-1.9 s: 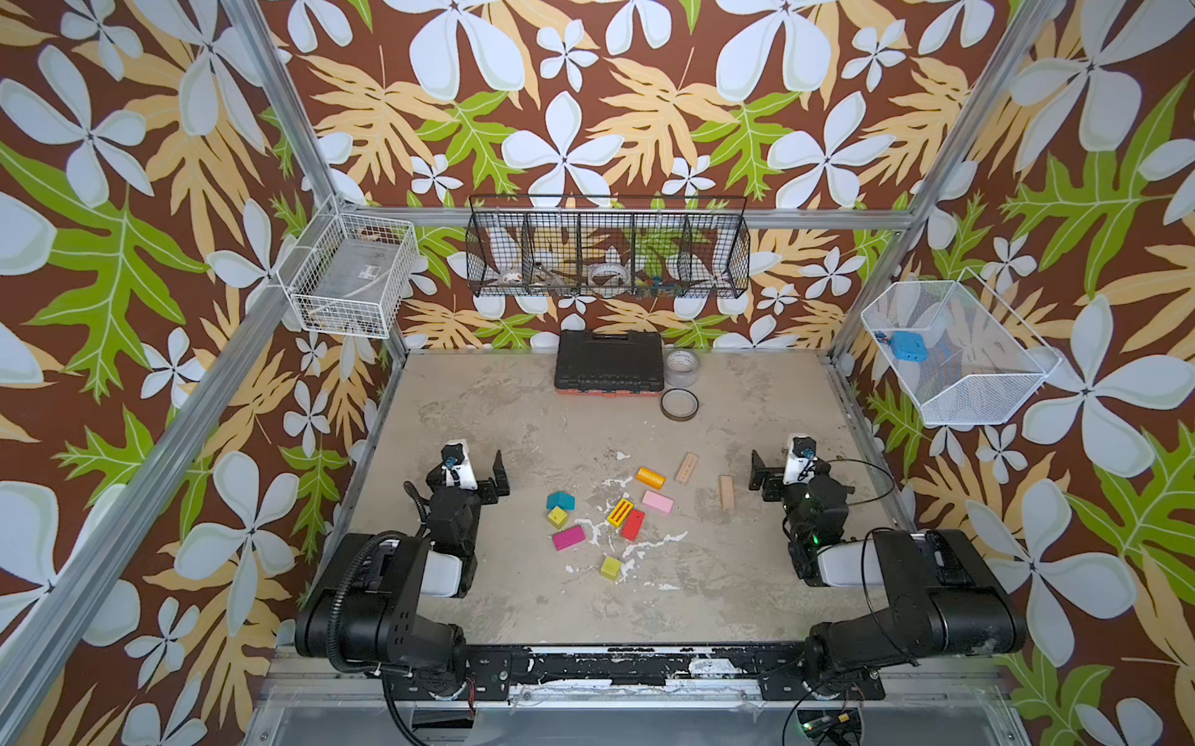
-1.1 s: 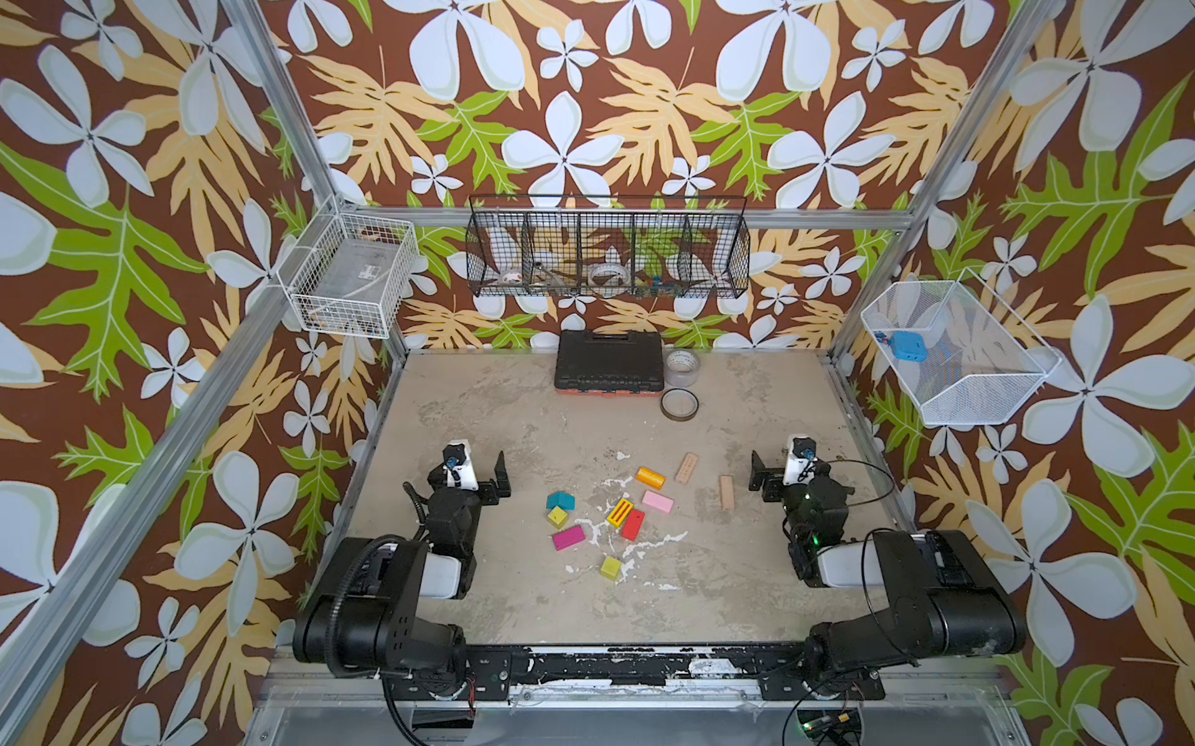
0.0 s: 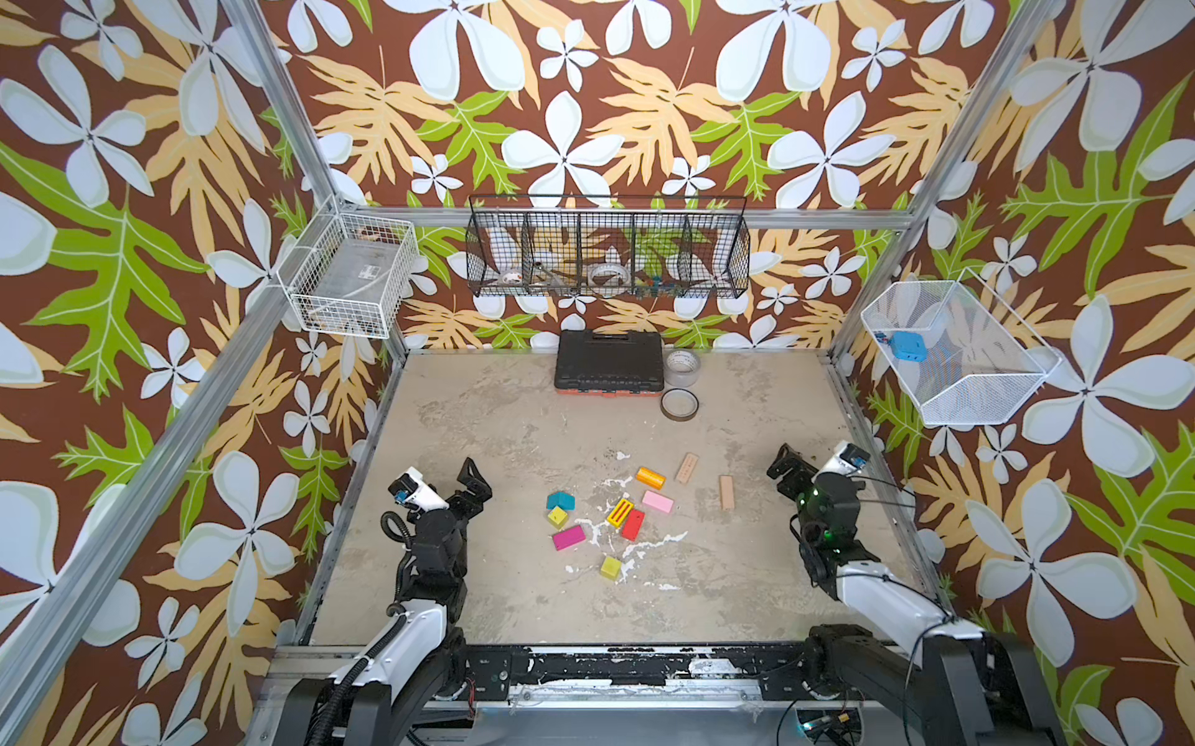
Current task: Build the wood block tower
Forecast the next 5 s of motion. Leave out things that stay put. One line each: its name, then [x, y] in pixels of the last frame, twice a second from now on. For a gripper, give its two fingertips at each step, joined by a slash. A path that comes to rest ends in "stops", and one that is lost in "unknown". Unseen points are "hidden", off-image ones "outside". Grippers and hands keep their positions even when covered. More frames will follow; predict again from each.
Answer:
robot's left gripper: [431, 485]/[468, 460] [446, 469]/[483, 446] [449, 467]/[487, 445] stops
robot's right gripper: [784, 446]/[823, 470] [720, 442]/[757, 458] [714, 473]/[748, 482] [717, 486]/[737, 491] [717, 493]/[724, 494] [704, 518]/[711, 520] [721, 533]/[729, 534] [732, 516]/[741, 517] [731, 510]/[740, 510] [725, 513]/[733, 513] [721, 514]/[730, 513]

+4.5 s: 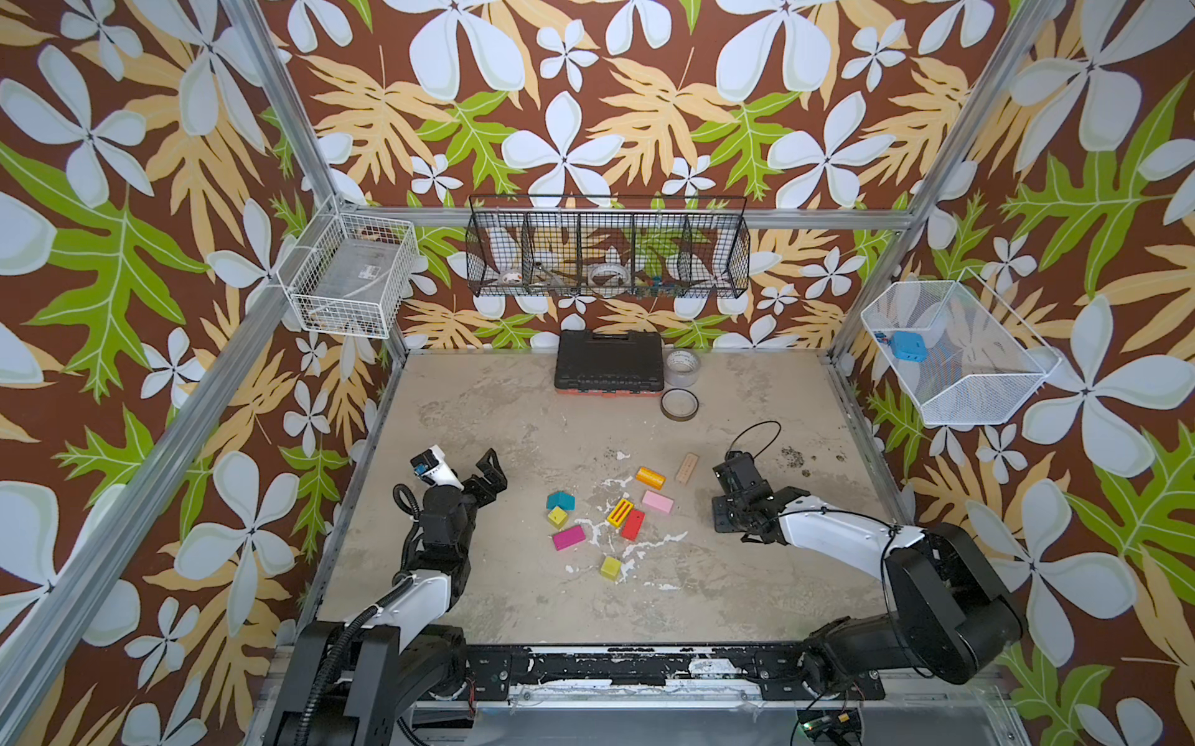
robot's left gripper: [453, 471]/[491, 451] [454, 471]/[491, 452] [455, 471]/[493, 452] [458, 470]/[496, 453] [473, 457]/[506, 445] [536, 450]/[562, 460] [621, 487]/[653, 507] [665, 491]/[690, 504] [681, 473]/[701, 482] [675, 459]/[698, 468] [681, 467]/[695, 473]
robot's right gripper: [725, 513]/[733, 513] [721, 514]/[730, 513] [716, 507]/[724, 507] [712, 508]/[728, 507] [708, 505]/[738, 505] [716, 499]/[762, 500] [715, 499]/[760, 499] [729, 494]/[773, 499] stops

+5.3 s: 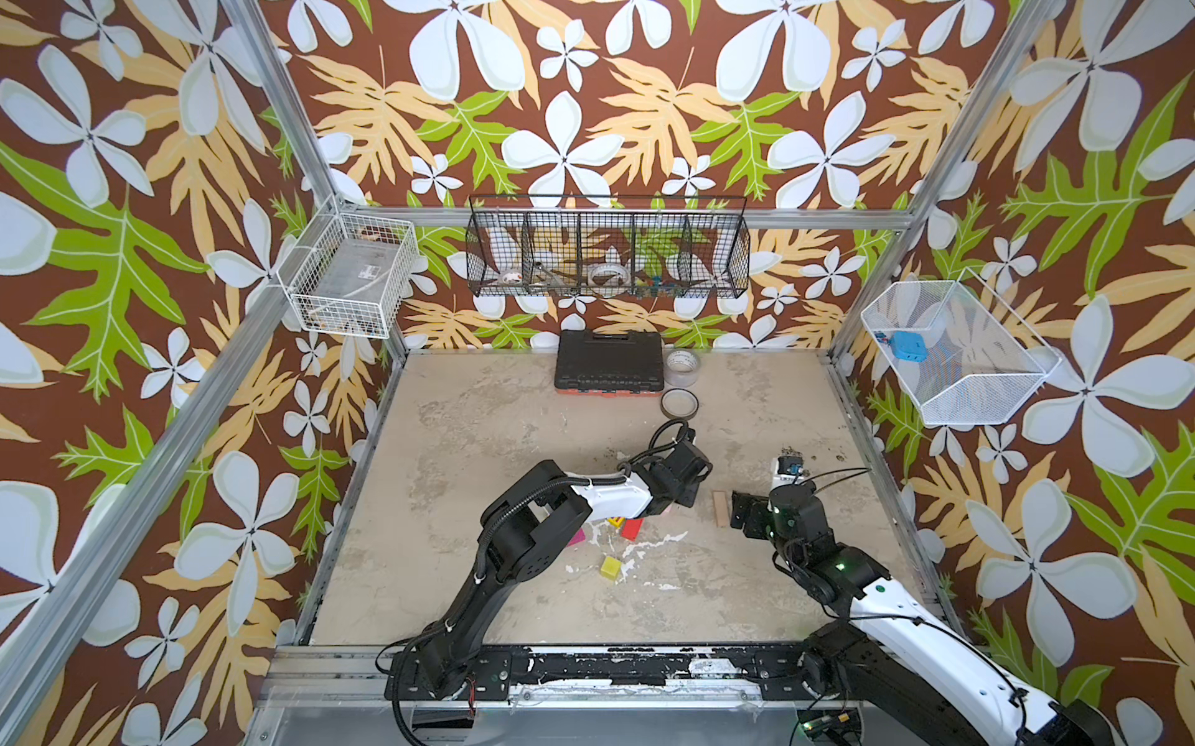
robot's left gripper: [677, 476]/[688, 480] [683, 511]/[695, 514] [690, 509]/[703, 511] [701, 514]/[716, 515] [701, 511]/[717, 513] [703, 502]/[714, 503] [678, 496]/[702, 499] [519, 462]/[557, 454] [466, 496]/[512, 479] stops
robot's right gripper: [733, 494]/[777, 500] [734, 495]/[778, 501] [752, 505]/[781, 514] [745, 515]/[765, 522] [739, 520]/[757, 525] [734, 517]/[750, 522] [739, 511]/[757, 515] [721, 487]/[756, 497] [705, 509]/[749, 511] [696, 517]/[738, 515] [700, 515]/[728, 513]

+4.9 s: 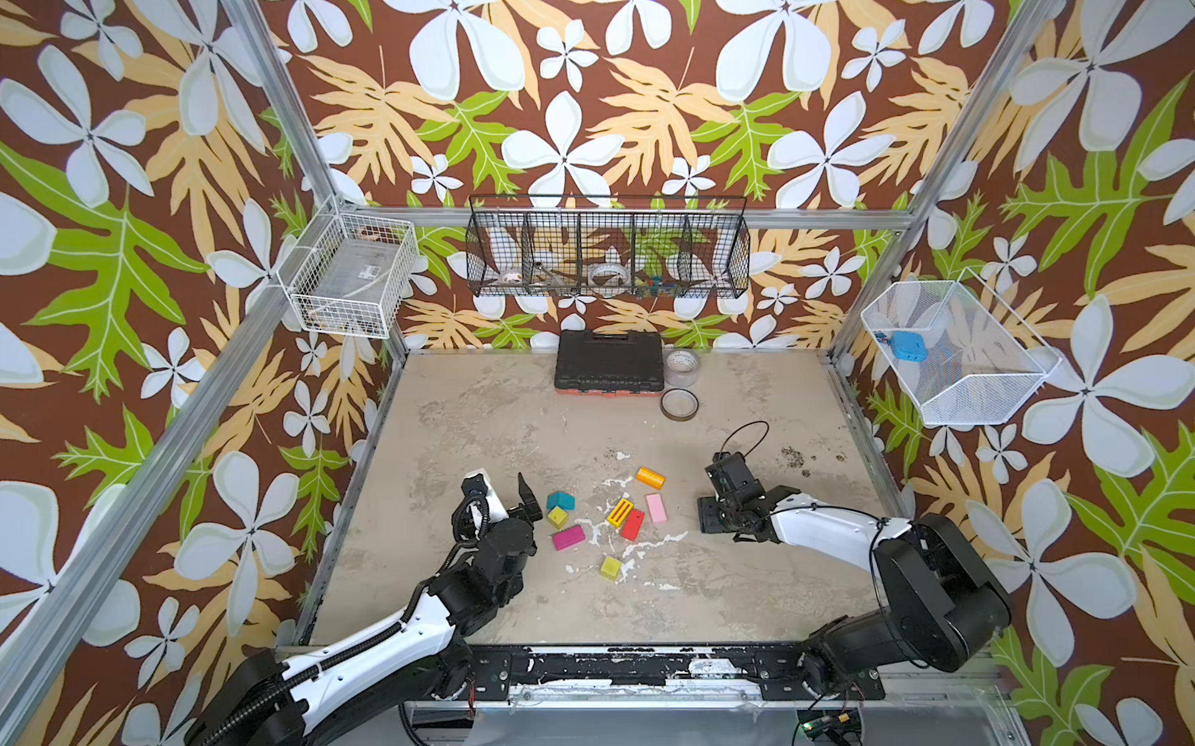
robot's right gripper: [701, 516]/[730, 514] [695, 511]/[717, 508] [698, 500]/[719, 499] [692, 485]/[719, 485] [700, 492]/[742, 492] [706, 509]/[744, 508] [703, 505]/[739, 504] [702, 501]/[738, 501] [693, 503]/[737, 501] [687, 485]/[727, 483] [690, 486]/[718, 485]

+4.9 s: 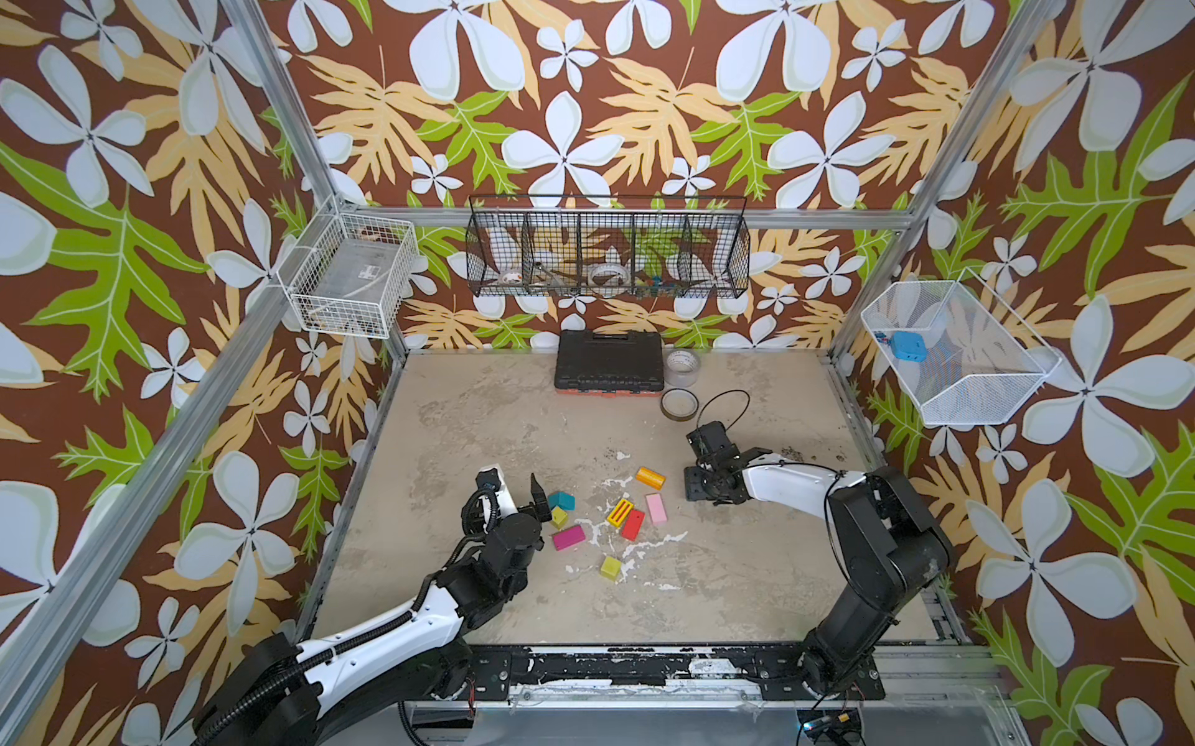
robot's left gripper: [482, 488]/[531, 476] [482, 489]/[531, 477] [483, 489]/[532, 477] [507, 496]/[549, 479] [503, 494]/[547, 471] [495, 505]/[547, 499] [500, 506]/[552, 501] [505, 510]/[557, 506] [518, 516]/[569, 515] stops
robot's right gripper: [691, 487]/[720, 486] [691, 485]/[714, 485] [690, 483]/[723, 482] [678, 473]/[716, 474] [651, 497]/[687, 494] [660, 490]/[704, 492] [638, 506]/[682, 495] [622, 518]/[659, 502] [606, 525]/[638, 508] [609, 538]/[637, 523] [609, 543]/[632, 531]

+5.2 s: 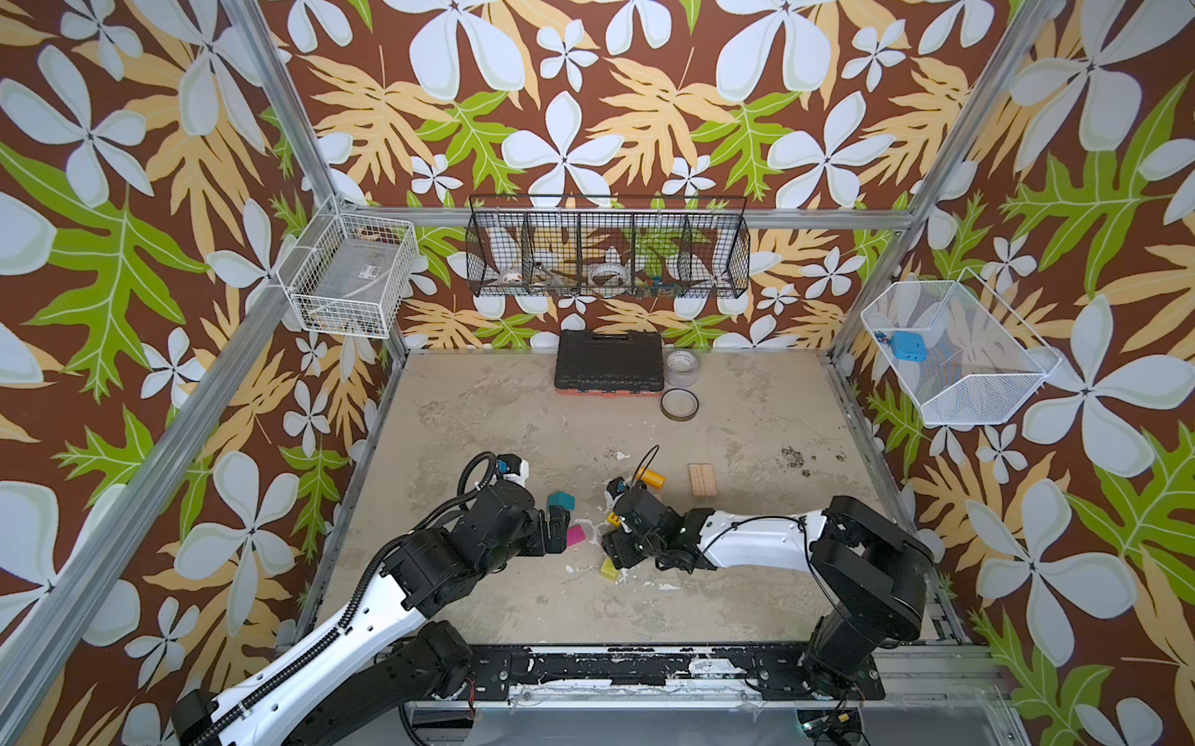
robot's left gripper: [518, 517]/[569, 516] [518, 518]/[569, 517] [520, 519]/[570, 518] [544, 537]/[593, 543] [529, 519]/[579, 523] stops
robot's right gripper: [604, 546]/[632, 531] [606, 543]/[631, 528] [616, 526]/[639, 515] [672, 497]/[698, 491] [722, 499]/[749, 497] [704, 486]/[730, 483] [702, 485]/[726, 482] [692, 484]/[716, 481] [694, 475]/[717, 472] [691, 472]/[714, 469] [685, 471]/[707, 468]

